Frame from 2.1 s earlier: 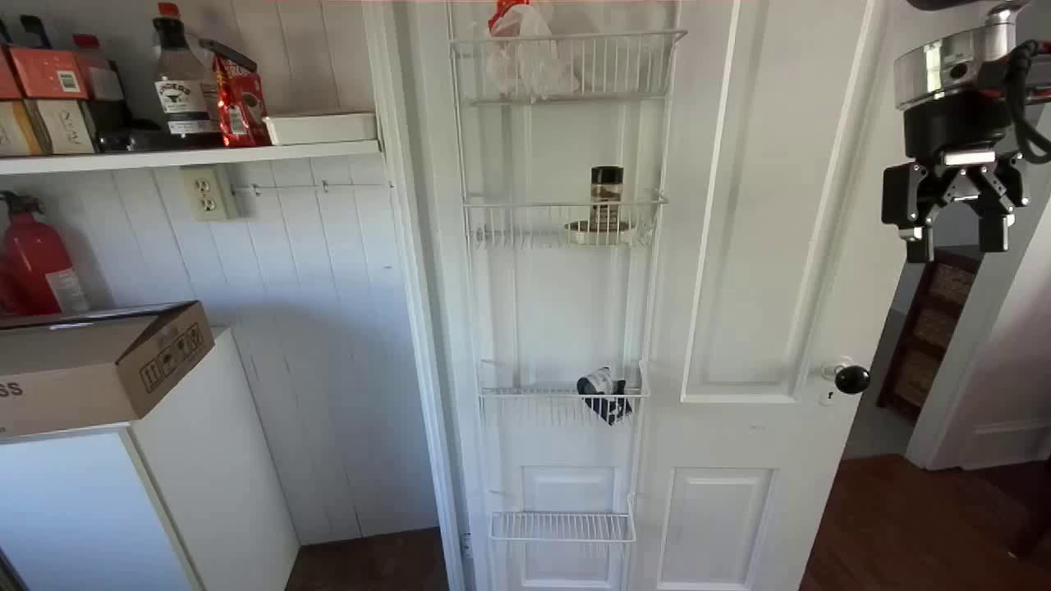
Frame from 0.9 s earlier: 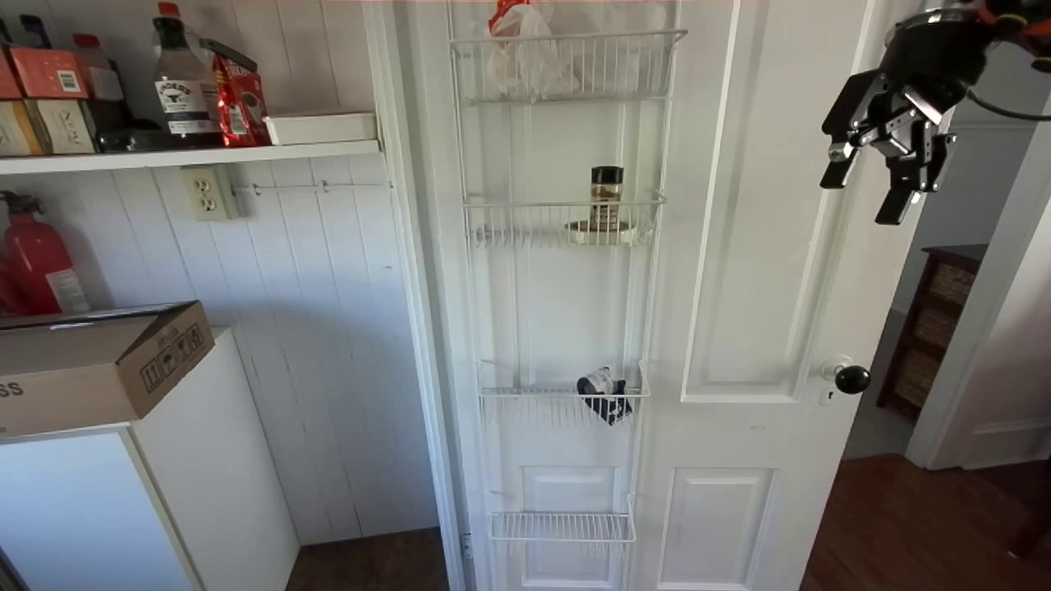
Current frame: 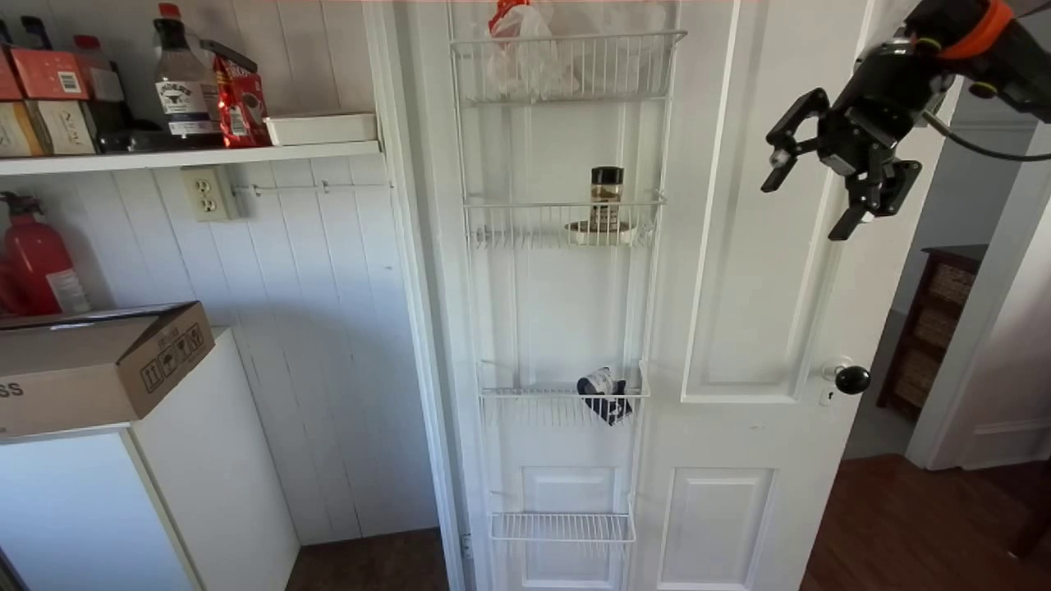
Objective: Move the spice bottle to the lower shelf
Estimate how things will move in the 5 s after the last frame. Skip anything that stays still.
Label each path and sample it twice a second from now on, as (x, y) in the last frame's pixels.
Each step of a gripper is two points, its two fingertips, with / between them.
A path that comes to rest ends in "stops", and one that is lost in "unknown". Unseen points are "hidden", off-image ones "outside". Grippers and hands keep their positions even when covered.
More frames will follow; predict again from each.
gripper: (835, 237)/(771, 194) (776, 238)/(713, 197) (760, 240)/(701, 202) (759, 244)/(701, 212) (728, 217)/(686, 195) (686, 185)/(663, 172) (668, 178)/(652, 169) (647, 182)/(639, 174) (625, 179)/(627, 169) (620, 184)/(627, 170) (605, 189)/(616, 174)

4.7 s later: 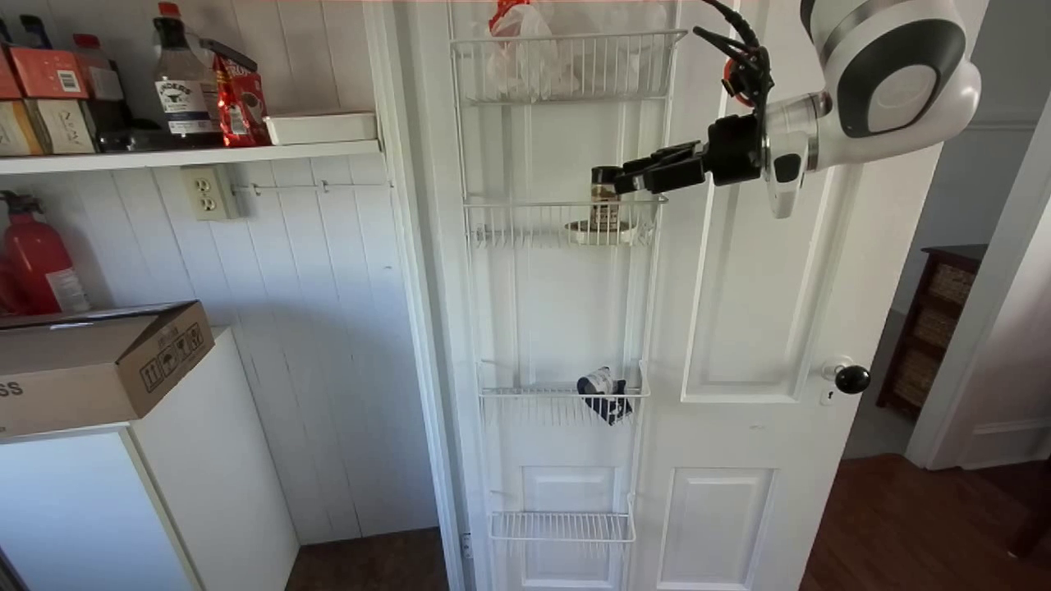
spice bottle with black cap: (606, 200) (603, 200) (603, 191) (604, 182) (613, 162) (632, 148) (663, 190) (719, 234) (754, 281) (755, 314) (743, 332)
gripper: (615, 186)/(624, 172) (600, 190)/(609, 177) (594, 188)/(601, 180) (594, 174)/(598, 166) (622, 151)/(618, 144) (641, 128)/(630, 124) (677, 173)/(655, 169) (751, 215)/(722, 210) (767, 275)/(740, 269) (766, 298)/(739, 290) (753, 320)/(730, 313)

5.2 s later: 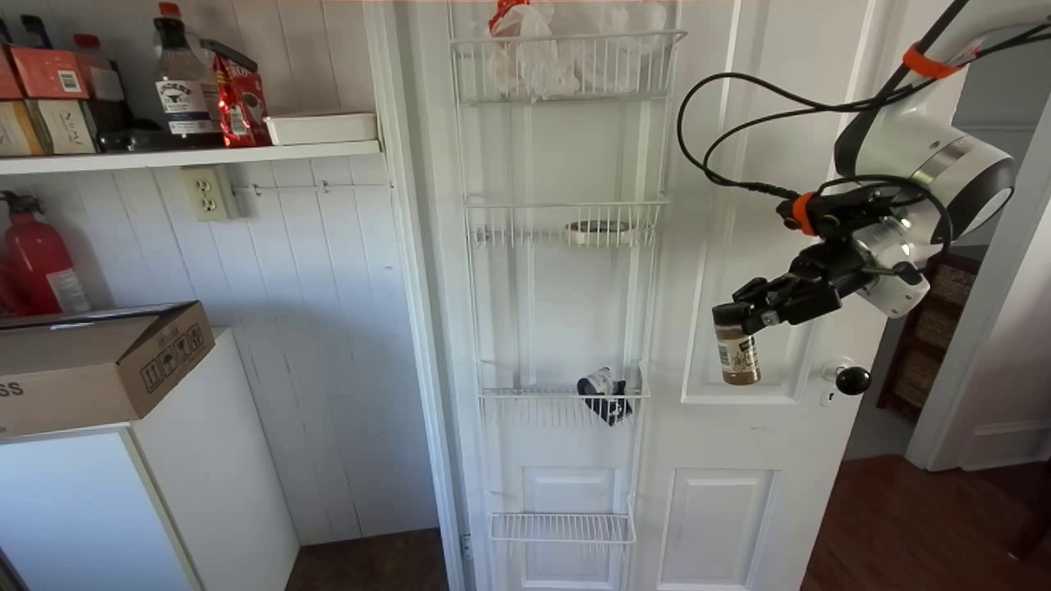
spice bottle with black cap: (736, 343) (702, 348) (675, 352) (653, 357) (638, 359) (623, 361) (610, 357) (597, 357) (587, 357) (580, 363) (580, 378)
gripper: (744, 329)/(722, 323) (708, 333)/(695, 328) (677, 338)/(671, 332) (655, 348)/(652, 338) (644, 344)/(642, 333) (629, 356)/(627, 344) (617, 344)/(617, 333) (602, 348)/(605, 337) (588, 348)/(594, 336) (579, 355)/(587, 342) (577, 372)/(584, 359)

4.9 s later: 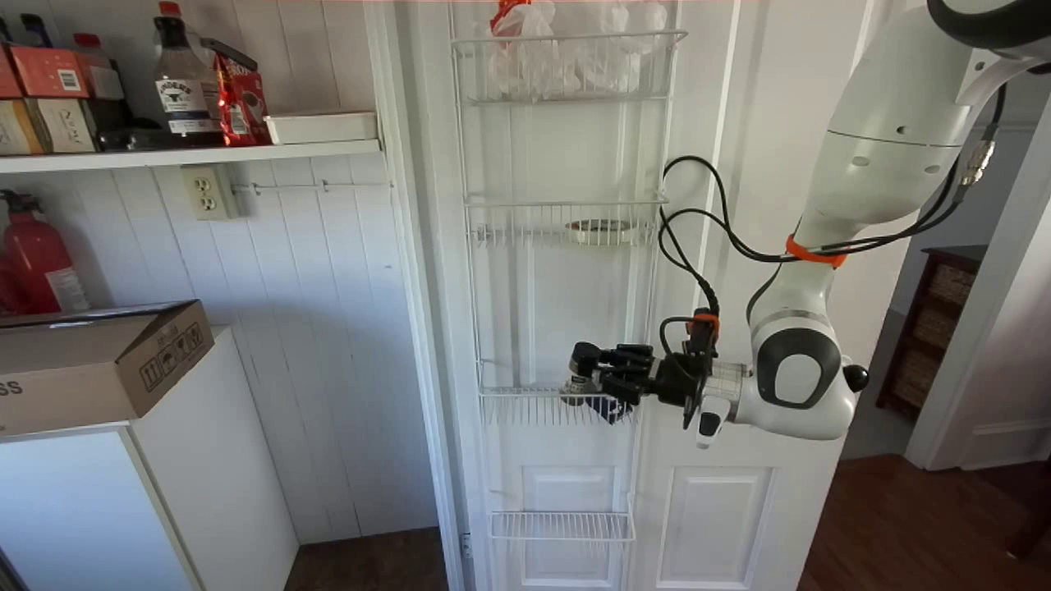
gripper: (577, 369)/(585, 355) (576, 381)/(584, 366) (577, 379)/(591, 356) (582, 366)/(593, 346) (620, 355)/(624, 329) (660, 352)/(661, 320) (701, 343)/(696, 303) (727, 323)/(713, 280) (750, 309)/(727, 265) (780, 310)/(743, 268) (805, 293)/(762, 253)

